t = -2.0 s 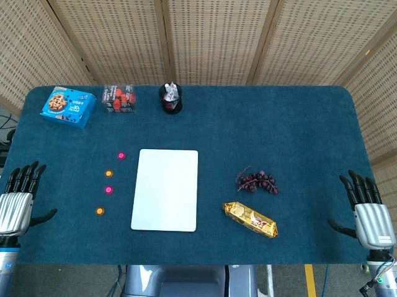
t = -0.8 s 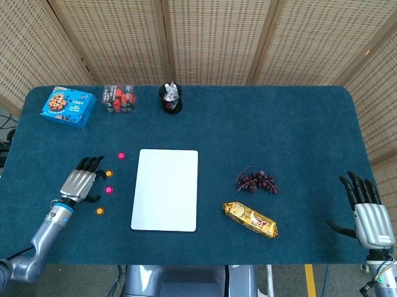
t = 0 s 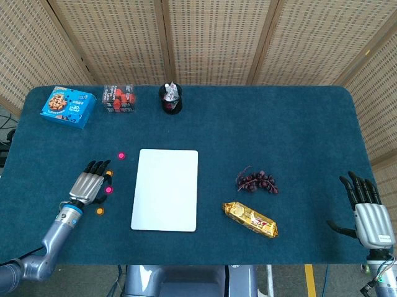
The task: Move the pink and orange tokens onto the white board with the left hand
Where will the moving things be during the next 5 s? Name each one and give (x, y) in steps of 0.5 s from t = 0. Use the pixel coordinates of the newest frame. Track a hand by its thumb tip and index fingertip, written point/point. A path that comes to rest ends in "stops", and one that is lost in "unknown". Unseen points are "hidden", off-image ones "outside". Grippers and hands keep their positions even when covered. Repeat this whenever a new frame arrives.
pink round token: (109, 190) (109, 192) (133, 202) (140, 214) stops
orange round token: (100, 211) (100, 211) hidden (100, 211) hidden (100, 211) (99, 211) (99, 211) (112, 205) (134, 200) (136, 201)
left robot hand: (106, 196)/(110, 184) (108, 197)/(111, 186) (131, 207)/(135, 196) (136, 220)/(145, 203) (117, 216)/(125, 198) (100, 218)/(106, 201) (99, 218)/(103, 206) (100, 217)/(103, 206) (113, 210)/(115, 200) (133, 204)/(137, 190) (122, 193)/(131, 166)

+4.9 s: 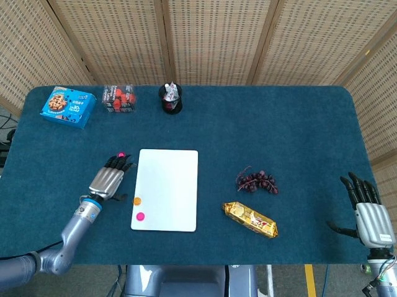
orange round token: hidden (109, 173) (109, 173) (109, 173) (108, 175) (122, 181) (141, 193) (151, 201) stops
left robot hand: (126, 196)/(136, 166) (105, 184)/(109, 165) (106, 181)/(110, 168) (108, 180)/(109, 169) (106, 180)/(107, 170) (120, 186)/(122, 176) (139, 199)/(142, 188) (147, 206)/(151, 193) (138, 195)/(144, 177) (122, 173)/(126, 155) (118, 163)/(120, 148)

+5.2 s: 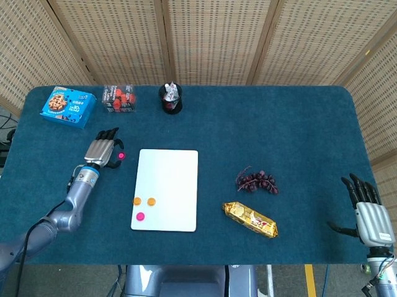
pink round token: (121, 156) (121, 156) (121, 156) (121, 157) (134, 163) (152, 197) (156, 213) (156, 215) stops
left robot hand: (120, 161)/(123, 148) (119, 161)/(122, 150) (120, 161)/(122, 151) (120, 162)/(121, 152) (133, 168)/(135, 158) (149, 202)/(154, 192) (153, 217)/(159, 208) (152, 218)/(158, 210) (153, 219)/(158, 210) (152, 219)/(158, 210) (152, 220)/(161, 206)

